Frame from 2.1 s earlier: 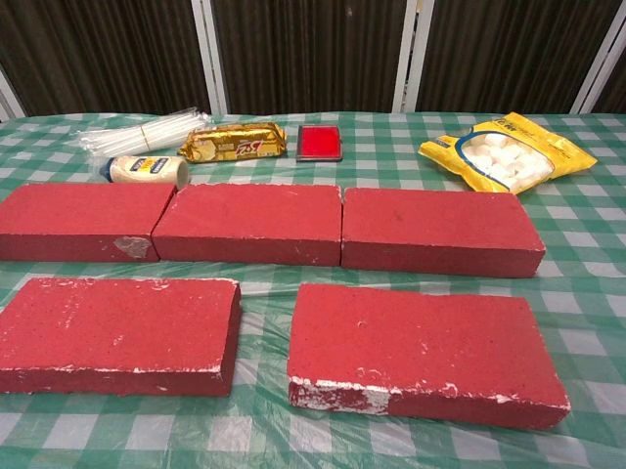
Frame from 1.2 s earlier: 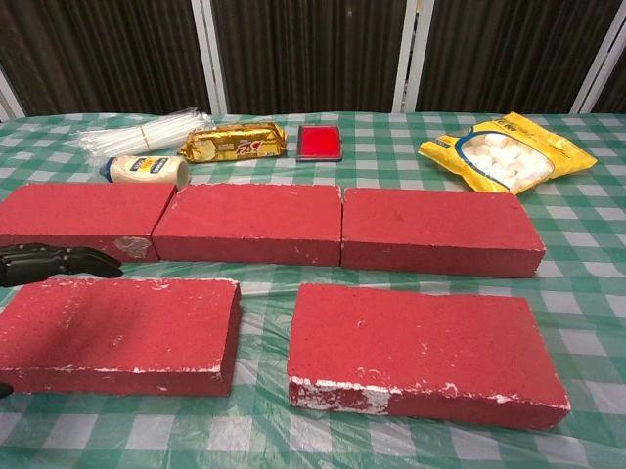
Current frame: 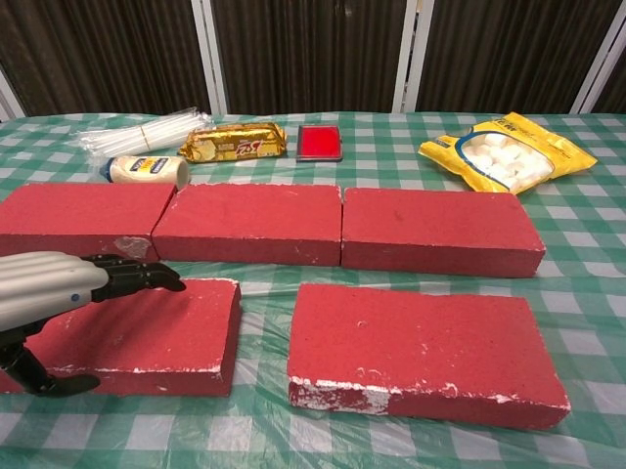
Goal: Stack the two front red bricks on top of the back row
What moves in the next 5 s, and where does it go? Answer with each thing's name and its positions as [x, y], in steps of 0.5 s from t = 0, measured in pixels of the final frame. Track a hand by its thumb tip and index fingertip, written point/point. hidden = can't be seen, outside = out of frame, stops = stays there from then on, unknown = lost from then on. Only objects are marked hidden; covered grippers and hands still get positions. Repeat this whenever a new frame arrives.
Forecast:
red brick: [111, 335] [112, 332] [111, 331] [110, 329] [106, 323] [102, 320] [98, 315] [99, 284] [132, 209] [154, 186] [167, 188]
left robot hand: [99, 381]/[185, 287] [104, 371]/[186, 283] [96, 370]/[177, 283] [91, 369]/[170, 284] [90, 363]/[166, 278] [87, 361]/[163, 274] [81, 358]/[157, 268] [75, 326]/[153, 236] [119, 239]/[183, 169] [147, 207]/[202, 151] [161, 206]/[210, 155]

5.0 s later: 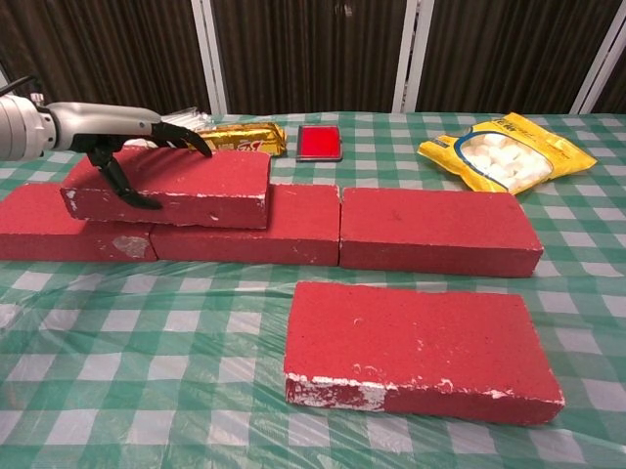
red brick: [167, 188] [167, 191] [164, 198] stops
red brick with white chipped side: [418, 352] [418, 352] [418, 352] [418, 352] [418, 352] [418, 352] [418, 352] [418, 352] [418, 352] [416, 348] [416, 324]
left robot hand: [161, 206]/[210, 155] [161, 210]/[210, 160] [156, 217]/[209, 158] [155, 221]/[208, 162] [152, 225]/[208, 164] [150, 222]/[208, 157] [59, 207]/[102, 140] outside outside outside outside
right robot hand: outside outside outside outside outside outside [624, 313]/[581, 201] [567, 345]/[520, 224] [470, 398]/[418, 261] [442, 405]/[393, 275] [436, 382]/[393, 261]

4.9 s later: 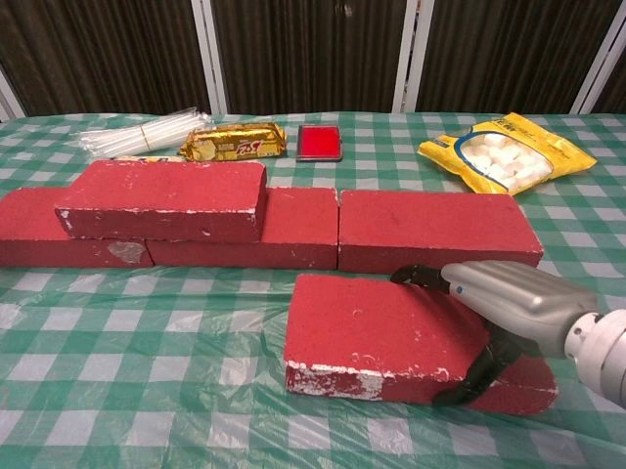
red brick with white chipped side: [415, 343] [419, 249] [377, 119] [376, 163] [372, 188] [370, 197] stops
right robot hand: [434, 401]/[391, 280] [445, 310]/[398, 183] [399, 162]/[363, 66] [396, 198]/[361, 117] [390, 222]/[355, 145] [386, 231]/[353, 154] [387, 234]/[353, 156] [389, 230]/[354, 147] [392, 223]/[358, 139] [418, 220]/[385, 140] [449, 224]/[413, 148]

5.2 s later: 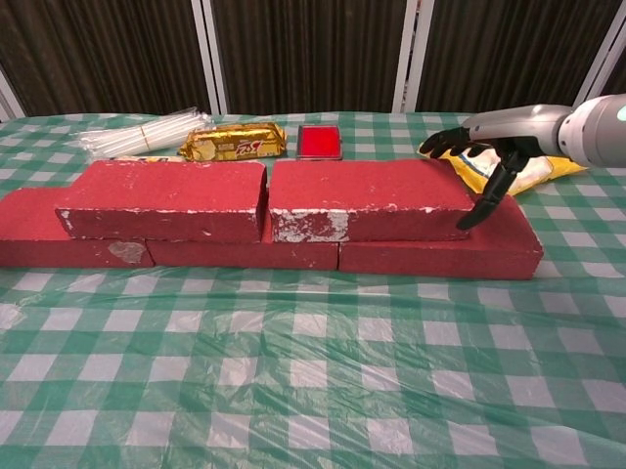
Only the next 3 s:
red brick: [161, 201] [157, 202] [155, 202] [155, 202] [152, 202] stops
red brick with white chipped side: [370, 201] [363, 204] [361, 205] [361, 205] [354, 206] [345, 207] [345, 207]
right robot hand: [458, 227]/[421, 151] [466, 220]/[428, 142] [517, 234]/[469, 151] [521, 260]/[472, 185] [509, 271]/[460, 194] [513, 272]/[457, 186] outside

